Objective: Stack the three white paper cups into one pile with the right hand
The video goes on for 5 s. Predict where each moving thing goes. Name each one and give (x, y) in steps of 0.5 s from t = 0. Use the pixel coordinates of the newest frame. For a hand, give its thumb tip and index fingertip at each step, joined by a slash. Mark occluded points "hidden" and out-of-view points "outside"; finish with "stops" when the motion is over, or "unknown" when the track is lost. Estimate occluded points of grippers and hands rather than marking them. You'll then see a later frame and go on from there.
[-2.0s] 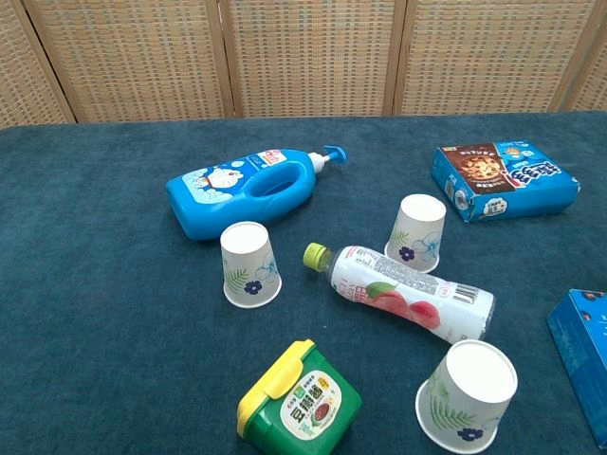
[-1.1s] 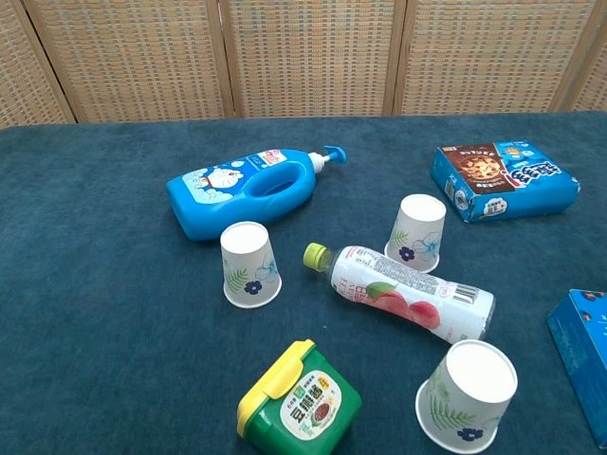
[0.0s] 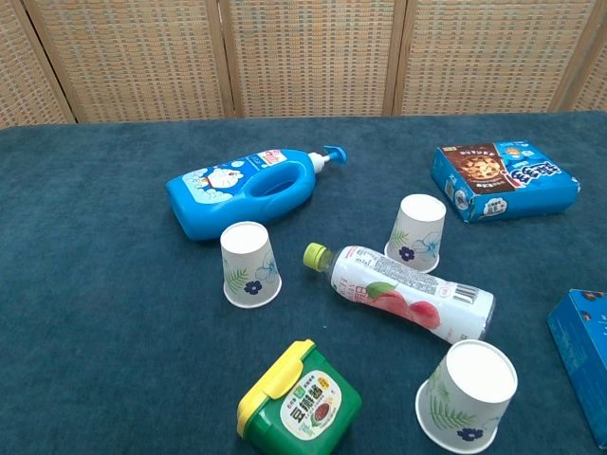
white floral paper cup: (467, 396) (467, 396) (467, 396) (467, 396) (467, 396) (467, 396) (467, 396) (471, 396) (470, 325) (462, 231) (436, 196)
robot hand: outside (605, 337)/(543, 231) (556, 360)/(484, 253) (516, 389)/(447, 285) (510, 406)/(443, 307) (510, 417)/(448, 323) (501, 421)/(446, 336) (503, 418)/(463, 344) (502, 343)/(465, 273) (491, 243)/(460, 177) (459, 205)/(436, 148)

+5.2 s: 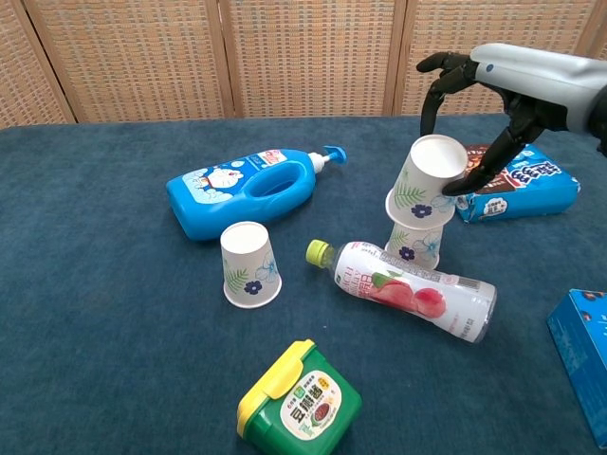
white floral paper cup: (426, 182) (431, 182) (435, 198) (430, 214) (423, 225) (423, 225) (423, 225) (423, 225) (423, 225) (423, 225) hidden
robot hand: (446, 191)/(426, 136) (448, 186)/(435, 139) (454, 201)/(439, 157) (436, 209)/(413, 160) (395, 213)/(365, 152) (328, 225)/(297, 151) (288, 240)/(260, 168) (267, 259)/(242, 197) (265, 272)/(247, 220) (260, 278)/(246, 231) (261, 267)/(248, 222)

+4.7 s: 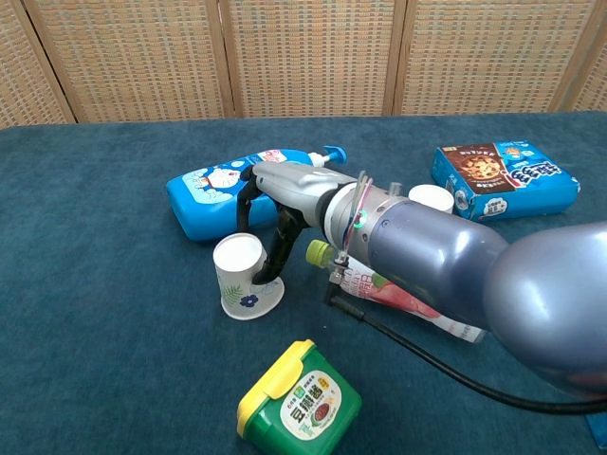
white floral paper cup: (247, 276) (256, 256) (280, 198) (341, 140) (378, 148) (409, 155) (428, 159) (447, 162) (440, 173) (440, 180) (431, 206)
robot hand: (256, 281)/(243, 233) (265, 259)/(252, 214) (289, 200)/(278, 155) (350, 143)/(343, 94) (388, 150)/(381, 102) (420, 157)/(413, 111) (438, 160)/(431, 116) (456, 162)/(451, 118) (454, 174)/(451, 129) (454, 182)/(451, 136) (475, 195)/(456, 133)

